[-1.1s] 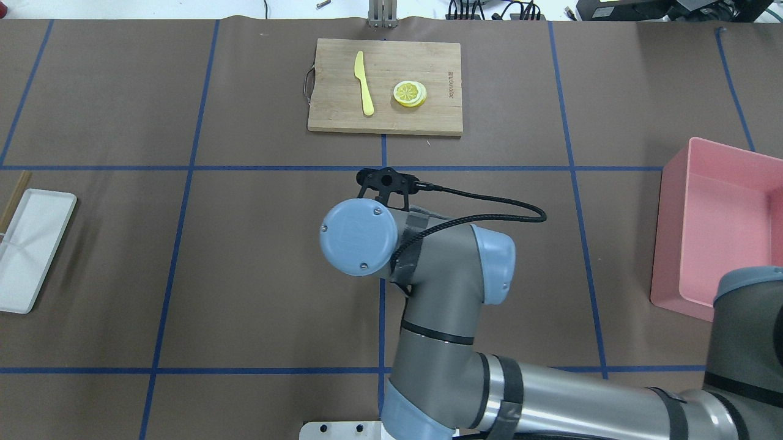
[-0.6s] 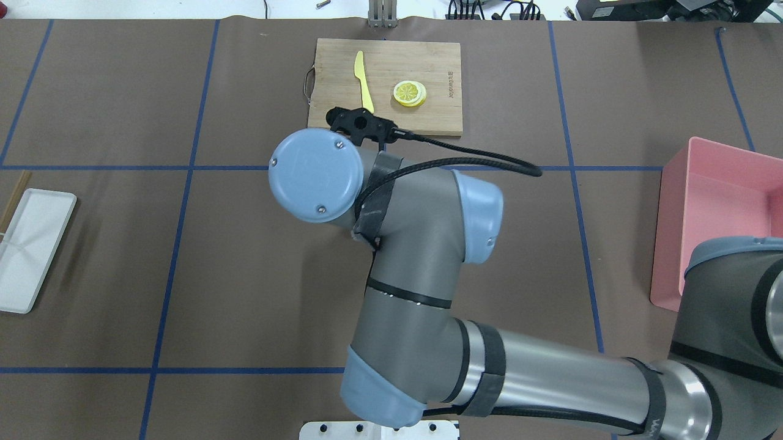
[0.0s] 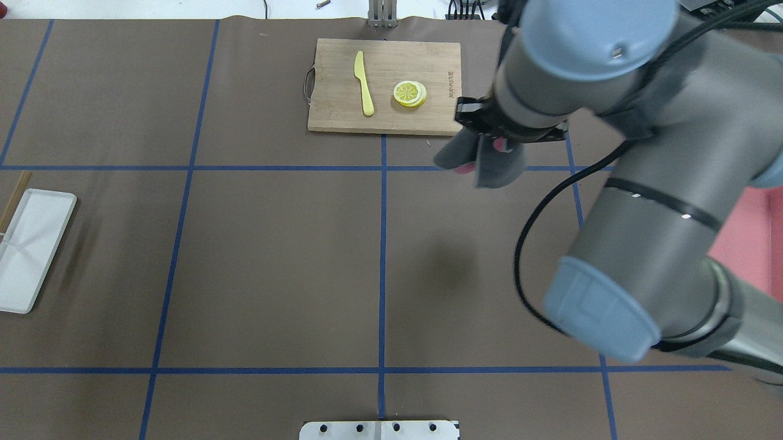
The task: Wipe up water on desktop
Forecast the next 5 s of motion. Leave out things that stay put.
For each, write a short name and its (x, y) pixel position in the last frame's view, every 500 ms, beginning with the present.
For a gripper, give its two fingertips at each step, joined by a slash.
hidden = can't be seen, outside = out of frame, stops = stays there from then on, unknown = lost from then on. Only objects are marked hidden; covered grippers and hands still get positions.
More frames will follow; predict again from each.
grey cloth: (482, 158) (634, 113) (746, 130) (759, 178) (738, 197) (732, 200) stops
robot's right gripper: (497, 137)/(499, 137) (661, 91)/(663, 90) outside outside outside outside outside outside outside outside outside

